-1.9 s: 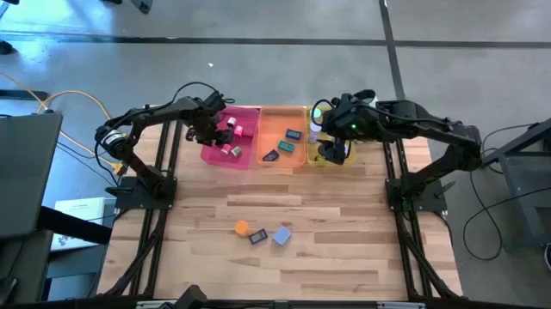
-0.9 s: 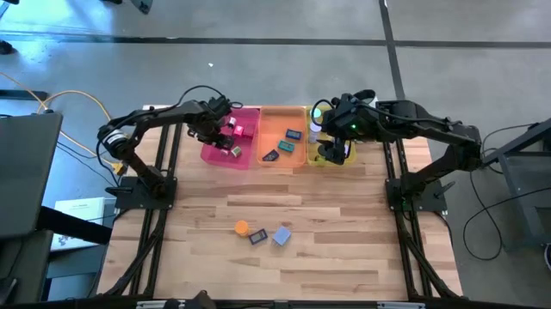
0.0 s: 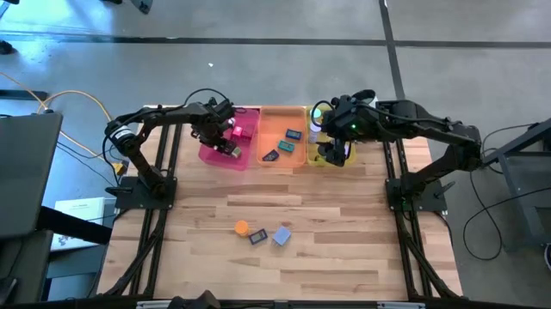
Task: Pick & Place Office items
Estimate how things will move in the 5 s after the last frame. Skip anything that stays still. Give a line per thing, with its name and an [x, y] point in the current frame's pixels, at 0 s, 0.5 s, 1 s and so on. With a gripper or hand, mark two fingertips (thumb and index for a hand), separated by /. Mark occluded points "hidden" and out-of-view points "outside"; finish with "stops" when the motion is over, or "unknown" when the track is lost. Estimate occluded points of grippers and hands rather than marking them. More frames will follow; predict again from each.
robot's left gripper: [215, 147]/[222, 152] [214, 147]/[223, 152] [214, 138]/[224, 143] [221, 136]/[228, 142] [230, 174]/[231, 181] [223, 211]/[219, 221] [220, 217]/[216, 230] [229, 221]/[225, 236] [236, 222]/[235, 237] [240, 220]/[240, 235] [243, 221]/[243, 235]
robot's right gripper: [317, 143]/[322, 122] [316, 142]/[321, 122] [316, 143]/[322, 123] [316, 153]/[320, 132] [317, 185]/[316, 164] [301, 200]/[302, 181] [293, 208]/[300, 191] [296, 221]/[306, 204] [293, 226]/[303, 209] stops

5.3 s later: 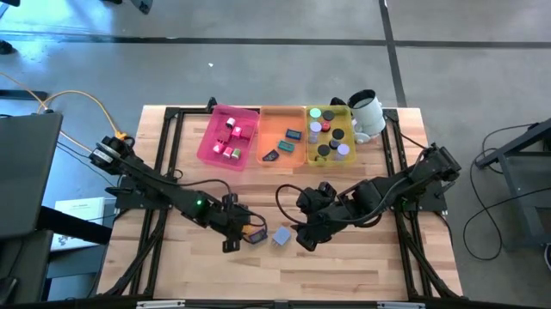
orange-capped clear bottle: [246, 228] [246, 227] [236, 188] [229, 158] [236, 159] [242, 161] [249, 160] [258, 157] [267, 154] [291, 150] [330, 136]
robot's left gripper: [245, 220]/[246, 234] [246, 219]/[247, 230] [247, 197]/[248, 207] [221, 150]/[214, 157] [232, 158]/[224, 164] [235, 157]/[228, 163] [241, 154]/[235, 160] [241, 152]/[236, 158] [240, 140]/[234, 148] [237, 126]/[235, 135] [238, 117]/[246, 134]
robot's right gripper: [293, 226]/[302, 208] [293, 226]/[302, 207] [282, 226]/[290, 207] [278, 201]/[284, 172] [266, 191]/[275, 164] [259, 180]/[265, 156] [256, 173]/[261, 150] [256, 167]/[259, 154] [259, 169]/[261, 156] [296, 158]/[301, 145] [330, 141]/[338, 131]

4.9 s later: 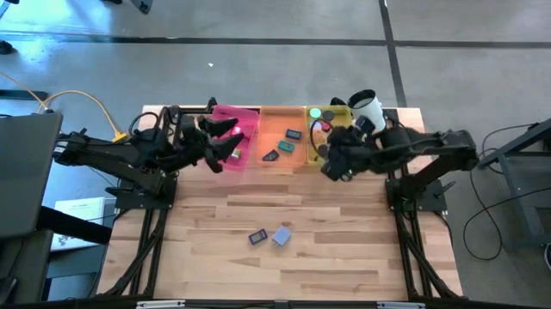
orange-capped clear bottle: [328, 140] [337, 119] [337, 118] [337, 116] [337, 115] [337, 116] [334, 119] stops
human hand on the right: outside outside outside outside [383, 302]/[386, 283] [375, 294]/[380, 279] [371, 290]/[373, 276] [367, 288]/[368, 275] [365, 285]/[367, 271] [367, 288]/[370, 271] [369, 295]/[372, 281]
robot's left gripper: [239, 121]/[244, 134] [226, 100]/[242, 118] [225, 103]/[238, 121] [237, 116]/[246, 135] [240, 118]/[247, 139] [240, 119]/[248, 140] stops
robot's right gripper: [327, 144]/[335, 134] [344, 120]/[352, 113] [342, 116]/[349, 109] [342, 118]/[346, 110] [344, 116]/[346, 106] [341, 117]/[342, 108] [338, 123]/[339, 115] [335, 127]/[336, 118] [333, 127]/[335, 117] [339, 120]/[340, 109] [330, 127]/[335, 117]

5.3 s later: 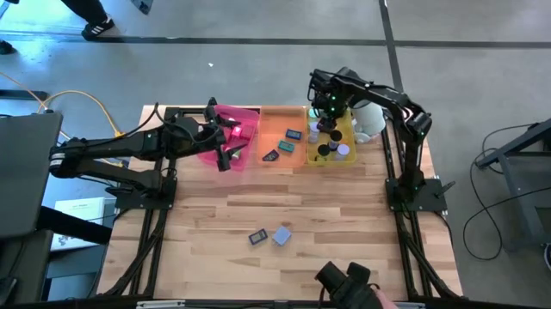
robot's right gripper: [331, 129]/[337, 120] [330, 130]/[336, 122] [332, 134]/[338, 125] [332, 133]/[338, 124] [332, 135]/[337, 126] [332, 134]/[335, 128] stops

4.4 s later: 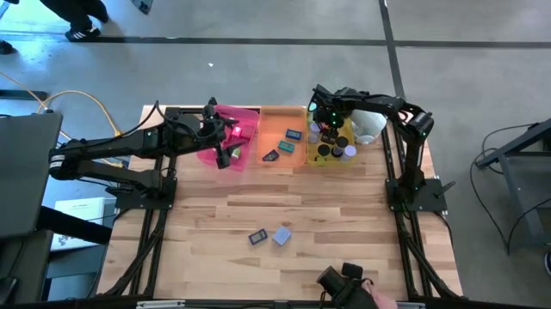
human hand on the right: [363, 294]/[366, 282] [363, 294]/[366, 283] [367, 294]/[371, 283] [371, 298]/[375, 289] [375, 305]/[379, 295] [375, 302]/[378, 293] [375, 300]/[377, 289] [374, 297]/[376, 285] [374, 295]/[375, 280] [374, 291]/[373, 274] [374, 287]/[370, 269]
robot's right gripper: [330, 136]/[334, 127] [330, 134]/[332, 128] [333, 128]/[335, 122] [333, 122]/[336, 116] [336, 113]/[336, 113] [334, 115]/[334, 114] [336, 111]/[336, 110] [337, 114]/[338, 105] [335, 98]/[336, 90] [324, 72]/[326, 63] [322, 99]/[323, 92]

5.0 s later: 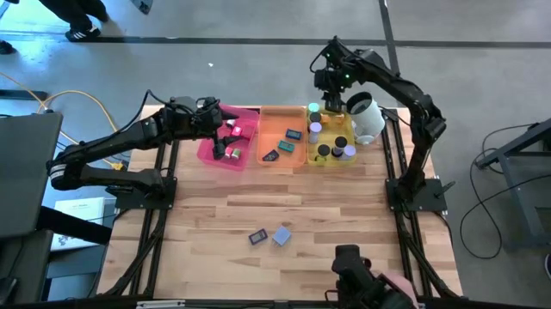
human hand on the right: [374, 287]/[370, 269] [377, 279]/[377, 259] [376, 274]/[374, 254] [369, 276]/[367, 256] [368, 278]/[369, 263] [368, 280]/[369, 266] [370, 282]/[374, 269] [367, 279]/[369, 265] [363, 279]/[363, 264] [362, 278]/[359, 261] [362, 278]/[358, 262]
robot's right gripper: [322, 99]/[323, 92] [323, 102]/[326, 90] [329, 94]/[333, 74] [329, 115]/[329, 96] [328, 124]/[331, 106] [327, 125]/[331, 108] [326, 122]/[332, 106] [327, 122]/[331, 105] [329, 130]/[330, 112] [327, 129]/[327, 111] [324, 128]/[325, 112]

